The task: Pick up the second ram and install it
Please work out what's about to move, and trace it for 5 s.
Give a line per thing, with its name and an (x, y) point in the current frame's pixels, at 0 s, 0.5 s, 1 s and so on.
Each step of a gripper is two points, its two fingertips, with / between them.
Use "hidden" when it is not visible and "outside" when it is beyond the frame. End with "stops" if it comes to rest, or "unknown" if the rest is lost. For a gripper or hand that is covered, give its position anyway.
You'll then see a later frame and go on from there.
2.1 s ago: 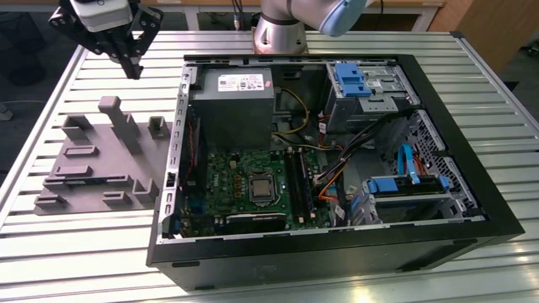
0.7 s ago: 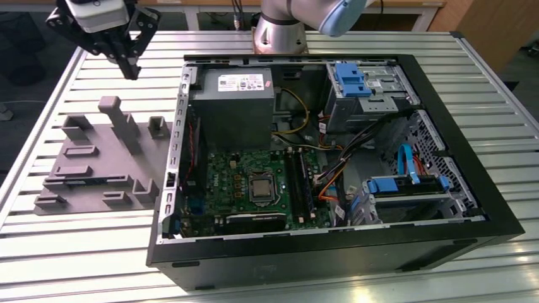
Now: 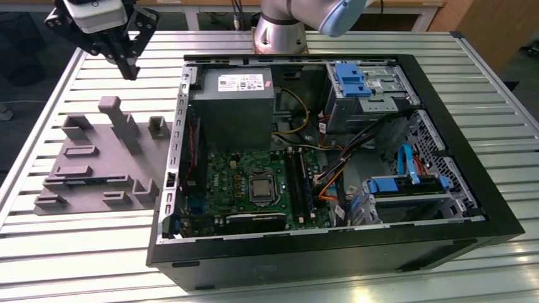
gripper: (131, 83)/(131, 83) (131, 84)/(130, 84) (130, 84)/(129, 84) (129, 84)/(129, 84) (128, 84)/(128, 84) (127, 84)/(127, 84) (126, 85)/(126, 85) (125, 85)/(125, 85) (123, 85)/(123, 85) stops

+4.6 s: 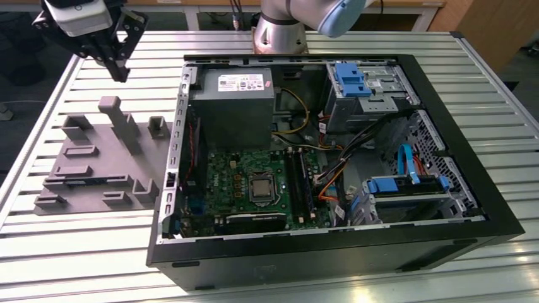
gripper: (121, 85)/(121, 85) (120, 86)/(120, 86) (119, 86)/(119, 86) (118, 86)/(117, 86) (116, 86)/(116, 86) (115, 86)/(115, 86) (114, 87)/(113, 87) (113, 87)/(112, 87) stops

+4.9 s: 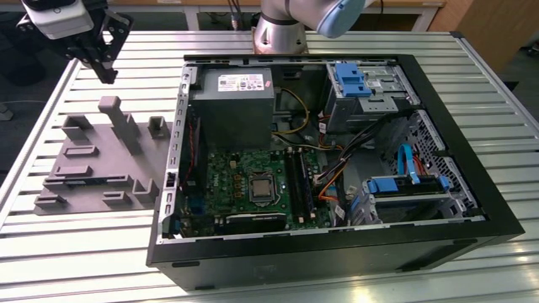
gripper: (109, 87)/(108, 87) (108, 87)/(107, 87) (106, 88)/(106, 88) (105, 88)/(105, 88) (104, 88)/(103, 88) (102, 88)/(102, 88) (101, 88)/(101, 88) (100, 88)/(100, 88) (99, 89)/(98, 89) (95, 89)/(95, 89) (92, 91)/(91, 91)

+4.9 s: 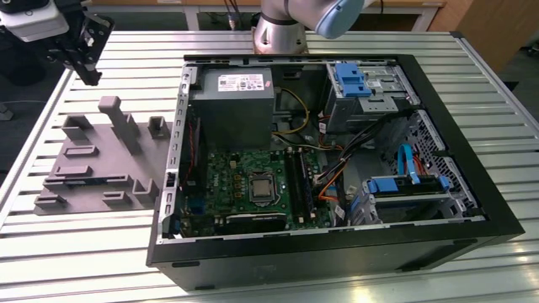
gripper: (93, 90)/(92, 90) (87, 96)/(87, 96) (83, 100)/(82, 100) (77, 106)/(76, 106) (67, 110)/(66, 110) (54, 113)/(53, 113) (47, 115)/(47, 115) stops

